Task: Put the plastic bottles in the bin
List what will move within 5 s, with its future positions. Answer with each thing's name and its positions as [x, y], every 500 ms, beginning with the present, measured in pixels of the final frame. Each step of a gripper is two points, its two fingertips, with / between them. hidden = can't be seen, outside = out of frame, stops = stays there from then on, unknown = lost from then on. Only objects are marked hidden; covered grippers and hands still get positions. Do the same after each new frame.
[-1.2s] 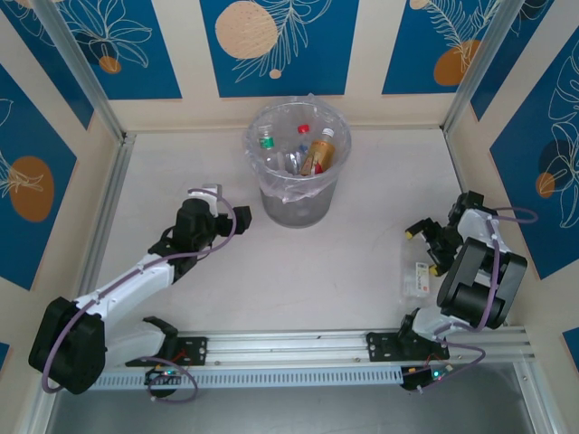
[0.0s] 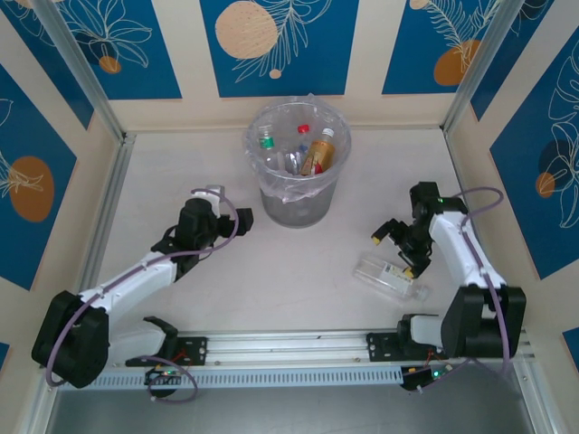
clear plastic bottle with white label: [389, 278] [390, 280] [392, 269] [395, 259] [403, 248] [405, 240] [395, 236] [392, 230] [394, 220] [370, 170] [329, 114]
robot's left gripper: [218, 211]/[247, 210] [220, 213]/[249, 212] [219, 213]/[248, 213] [218, 213]/[247, 213] [218, 213]/[247, 213] [217, 213]/[246, 213] [217, 211]/[246, 211] [213, 207]/[243, 207] [212, 209]/[241, 206] [204, 217]/[231, 206] [199, 221]/[226, 207]
robot's right gripper: [379, 245]/[404, 269] [373, 262]/[390, 293] [377, 251]/[390, 282] [379, 244]/[385, 274] [386, 238]/[392, 267] [393, 232]/[401, 255] [381, 230]/[392, 246] [380, 232]/[391, 242] [380, 224]/[392, 233] [359, 176]/[372, 181] [318, 123]/[331, 125]

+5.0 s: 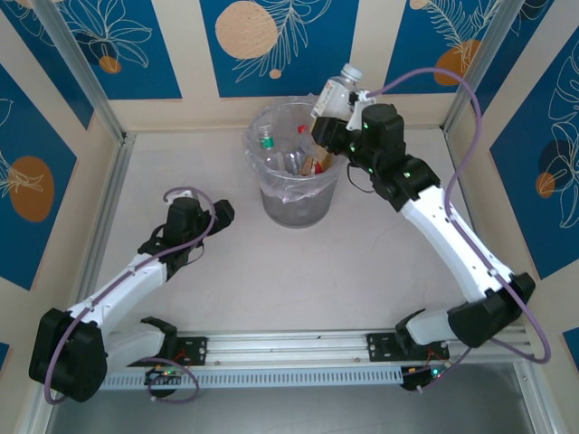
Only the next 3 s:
clear plastic bottle with white label: [329, 114] [318, 125] [307, 136] [302, 140] stops
robot's left gripper: [199, 221]/[225, 207] [193, 222]/[219, 207] [168, 215]/[198, 201] [135, 232]/[167, 220] [151, 216]/[182, 210] [170, 215]/[201, 215] [168, 210]/[199, 210]
robot's right gripper: [317, 122]/[330, 125] [288, 131]/[314, 131] [328, 129]/[363, 130] [386, 195]/[417, 206] [378, 209]/[406, 217] [364, 204]/[392, 202] [365, 203]/[393, 203]

